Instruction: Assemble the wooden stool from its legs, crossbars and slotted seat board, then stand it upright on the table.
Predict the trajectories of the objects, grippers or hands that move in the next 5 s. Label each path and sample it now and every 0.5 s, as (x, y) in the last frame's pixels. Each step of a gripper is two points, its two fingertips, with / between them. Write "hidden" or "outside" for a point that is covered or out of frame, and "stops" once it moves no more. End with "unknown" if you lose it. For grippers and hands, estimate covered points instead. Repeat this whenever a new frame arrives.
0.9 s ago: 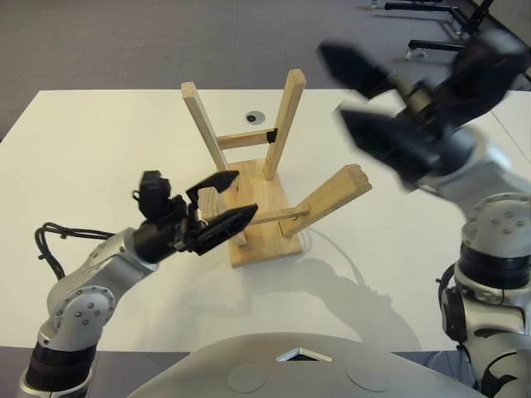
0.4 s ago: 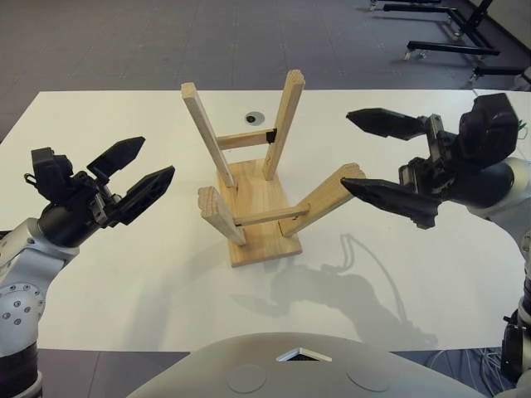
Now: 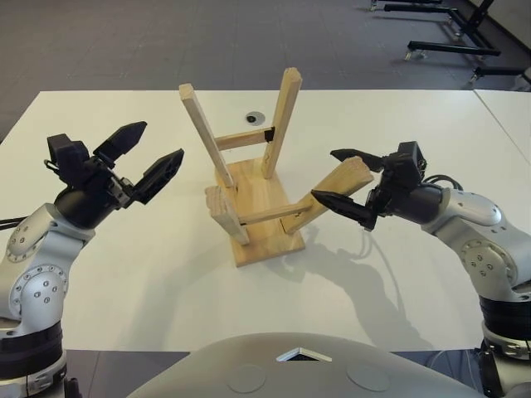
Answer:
wooden stool: (266, 180) (280, 171) (280, 171) (286, 172) (292, 173) (295, 176) (292, 179) (278, 226) (253, 239) (226, 218) (233, 217)
left gripper: (147, 123)/(183, 150) (170, 125)/(201, 158) (126, 109)/(167, 132) (162, 141)/(192, 168) (198, 174)/(217, 204) (224, 199)/(236, 227) (233, 210)/(245, 229) (222, 245)/(234, 260) (185, 229)/(196, 239) (134, 209)/(141, 220) (121, 243)/(130, 265)
right gripper: (330, 153)/(311, 192) (387, 95)/(351, 114) (392, 97)/(363, 118) (365, 137)/(347, 163) (339, 177)/(330, 208) (323, 204)/(318, 235) (321, 214)/(315, 233) (326, 247)/(321, 265) (333, 234)/(330, 246) (326, 215)/(325, 229) (323, 243)/(321, 273)

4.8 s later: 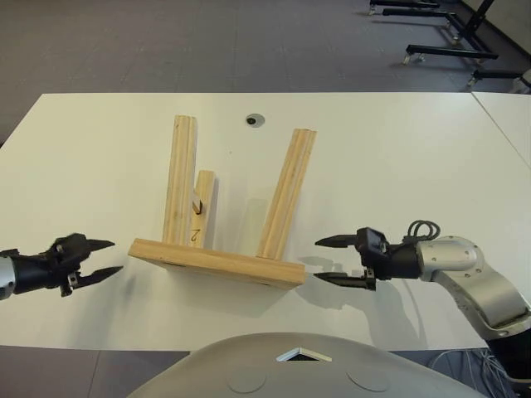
wooden stool: (227, 218) (241, 216) (254, 214) (268, 212) (268, 217) (263, 218) (247, 193) (231, 168) (218, 109) stops
left gripper: (115, 244)/(124, 266) (130, 243)/(139, 262) (145, 242)/(155, 258) (159, 240)/(170, 255) (146, 195)/(143, 198) (138, 160)/(125, 156) (94, 159)/(84, 176) (171, 198)/(174, 220) (186, 131)/(202, 149) (127, 52)/(174, 57) (110, 43)/(162, 49)
right gripper: (314, 243)/(314, 274) (335, 244)/(333, 270) (356, 245)/(352, 265) (377, 245)/(371, 260) (380, 244)/(398, 228) (368, 238)/(408, 202) (354, 194)/(386, 184) (281, 229)/(289, 242) (265, 155)/(246, 170) (369, 64)/(320, 71) (362, 41)/(307, 54)

